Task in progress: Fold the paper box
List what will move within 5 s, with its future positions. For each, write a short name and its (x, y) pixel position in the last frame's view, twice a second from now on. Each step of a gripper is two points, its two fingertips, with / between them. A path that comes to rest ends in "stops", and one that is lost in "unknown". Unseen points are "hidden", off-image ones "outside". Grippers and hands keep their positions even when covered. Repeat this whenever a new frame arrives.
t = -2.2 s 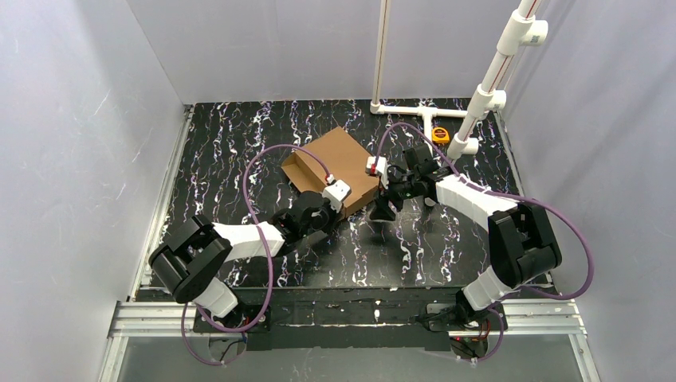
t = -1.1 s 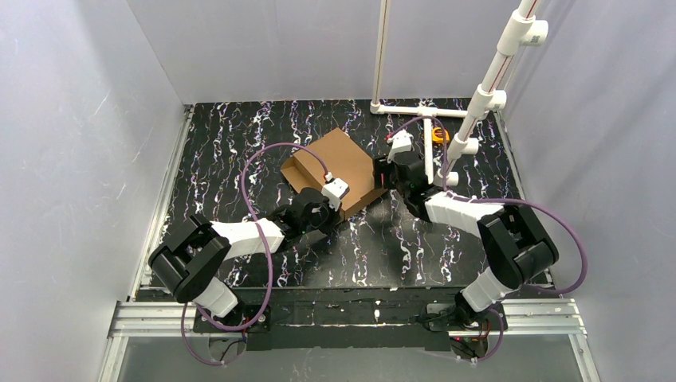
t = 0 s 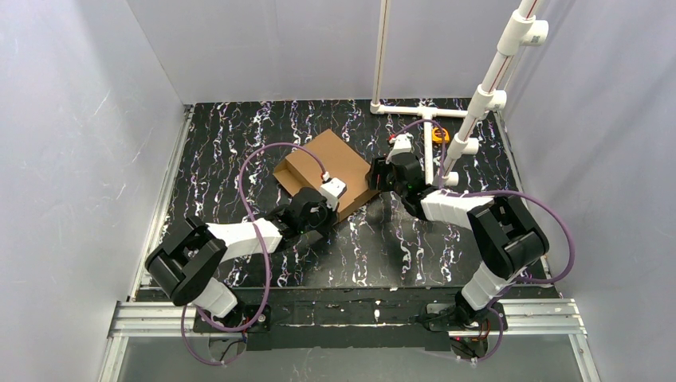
robot's left gripper: (337, 216)/(337, 216) (335, 212)/(338, 214) (310, 220)/(313, 220) (316, 249)/(316, 249) (320, 230)/(320, 229) (325, 223)/(327, 222) (300, 232)/(300, 232) (285, 209)/(285, 209) (299, 177)/(299, 177) (304, 205)/(304, 205) (272, 201)/(289, 188)

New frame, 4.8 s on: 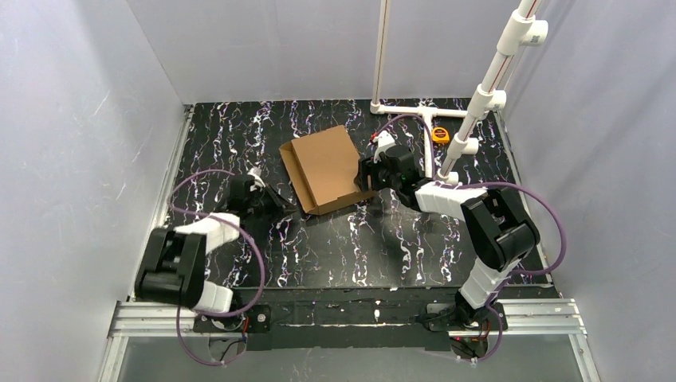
brown cardboard box: (328, 170) (328, 171) (335, 185) (341, 199) (347, 213) (350, 214) (350, 214) (349, 213) stops
robot's left gripper: (296, 208)/(296, 208) (278, 191)/(296, 178) (289, 184)/(306, 171) (297, 179)/(305, 171) (297, 194)/(302, 189) (303, 231)/(312, 225) (286, 213)/(290, 209) (288, 216)/(289, 216) (299, 201)/(299, 201) (302, 204)/(302, 203) (282, 214)/(282, 214)

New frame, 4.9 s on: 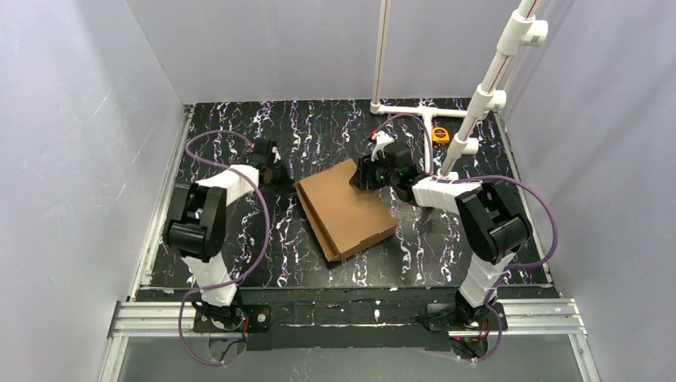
robot's left gripper: (299, 189)/(299, 189) (292, 195)/(292, 195) (296, 222)/(296, 222) (318, 218)/(318, 218) (310, 257)/(310, 257) (344, 239)/(344, 239) (330, 260)/(330, 260) (348, 263)/(348, 263) (334, 245)/(334, 245) (333, 265)/(337, 263) (348, 270)/(348, 270)
robot's right gripper: (351, 181)/(363, 178) (351, 180)/(364, 177) (350, 180)/(363, 177) (353, 177)/(367, 173) (349, 179)/(363, 174) (350, 177)/(364, 172) (347, 178)/(362, 173) (342, 185)/(364, 177) (363, 185)/(385, 175) (374, 207)/(395, 197) (374, 212)/(391, 205)

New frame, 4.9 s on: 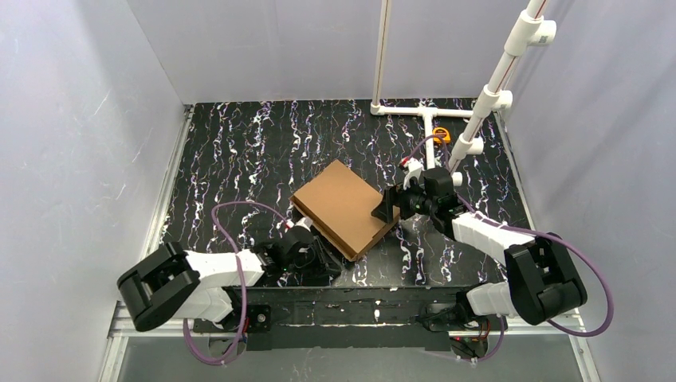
robot's left gripper: (339, 269)/(340, 268) (348, 270)/(348, 270) (356, 256)/(356, 256) (349, 253)/(349, 253) (328, 277)/(328, 277) (367, 248)/(367, 248) (329, 256)/(329, 256) (297, 217)/(297, 217) (311, 196)/(311, 196) (281, 205)/(281, 205) (309, 181)/(309, 181)

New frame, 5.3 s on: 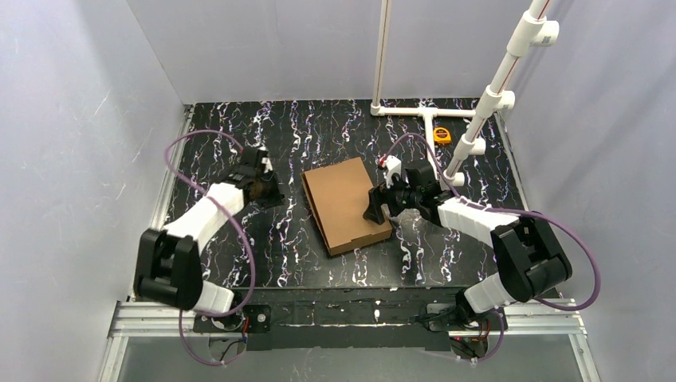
robot's left gripper: (285, 201)/(285, 201) (270, 209)/(289, 198) (284, 197)/(287, 195) (287, 198)/(288, 197) (282, 201)/(282, 201) (318, 172)/(318, 172) (264, 184)/(264, 184) (300, 185)/(300, 185) (287, 188)/(287, 188) (299, 214)/(299, 214) (301, 209)/(305, 207)
robot's right gripper: (365, 214)/(383, 201) (364, 184)/(379, 161) (351, 168)/(376, 161) (345, 170)/(364, 169) (343, 172)/(358, 172) (341, 174)/(356, 173) (341, 174)/(356, 173) (341, 174)/(356, 172) (338, 175)/(355, 172) (335, 178)/(352, 175) (338, 177)/(358, 171)

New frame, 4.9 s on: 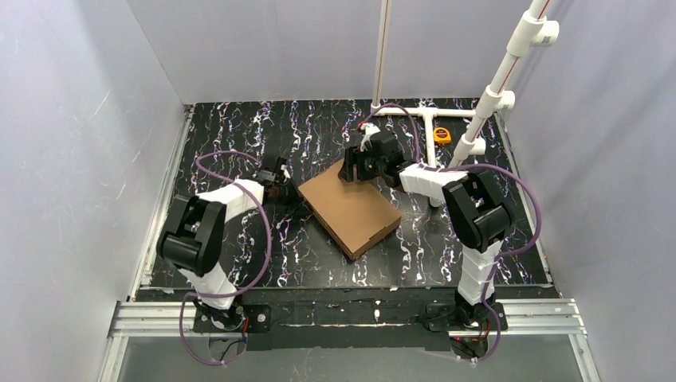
brown cardboard box: (350, 209) (350, 210) (350, 210) (350, 210) (350, 210) (351, 206) (352, 189) (338, 195) (332, 206) (326, 212) (326, 212)
robot's left gripper: (311, 211)/(311, 211) (288, 219)/(302, 211) (301, 230)/(314, 219) (313, 233)/(322, 226) (321, 228)/(326, 223) (327, 223)/(330, 221) (334, 208)/(337, 205) (306, 205)/(309, 202) (283, 216)/(286, 212) (275, 216)/(284, 209) (286, 234)/(286, 234)
robot's right gripper: (338, 175)/(356, 172) (338, 177)/(360, 167) (359, 190)/(374, 168) (365, 201)/(381, 186) (364, 202)/(380, 192) (367, 198)/(378, 191) (357, 170)/(368, 159) (324, 225)/(327, 205) (338, 248)/(331, 223) (364, 252)/(360, 239) (382, 253)/(382, 253)

